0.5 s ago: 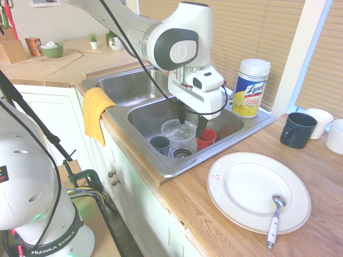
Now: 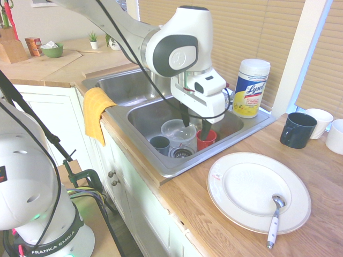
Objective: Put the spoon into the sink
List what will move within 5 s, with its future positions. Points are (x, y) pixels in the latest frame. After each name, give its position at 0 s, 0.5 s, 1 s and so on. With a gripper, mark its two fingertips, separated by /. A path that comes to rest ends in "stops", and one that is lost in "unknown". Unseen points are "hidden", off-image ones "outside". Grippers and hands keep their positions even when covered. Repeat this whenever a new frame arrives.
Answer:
white-handled spoon: (275, 221) (274, 221) (274, 221) (273, 221) (272, 220) (272, 220) (271, 217) (270, 213) (262, 199) (231, 150) (196, 120)
gripper: (207, 137)/(191, 124) (231, 156)/(212, 136) (262, 197)/(234, 173) (287, 216)/(252, 192) (289, 215)/(254, 192) (285, 219)/(255, 198) (279, 217)/(265, 206) (274, 212)/(273, 210) (273, 209)/(273, 208) (260, 162)/(260, 162) (195, 109)/(195, 109)

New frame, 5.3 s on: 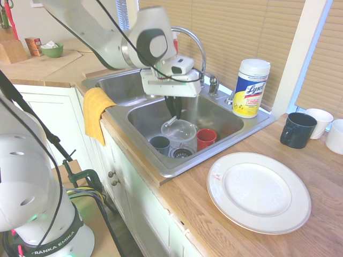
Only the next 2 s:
white-handled spoon: (174, 119) (184, 138) (185, 145) (184, 149) (179, 149)
gripper: (180, 117)/(180, 117) (190, 135)/(190, 135) (191, 145)/(191, 145) (191, 144)/(191, 144) (193, 143)/(190, 142)

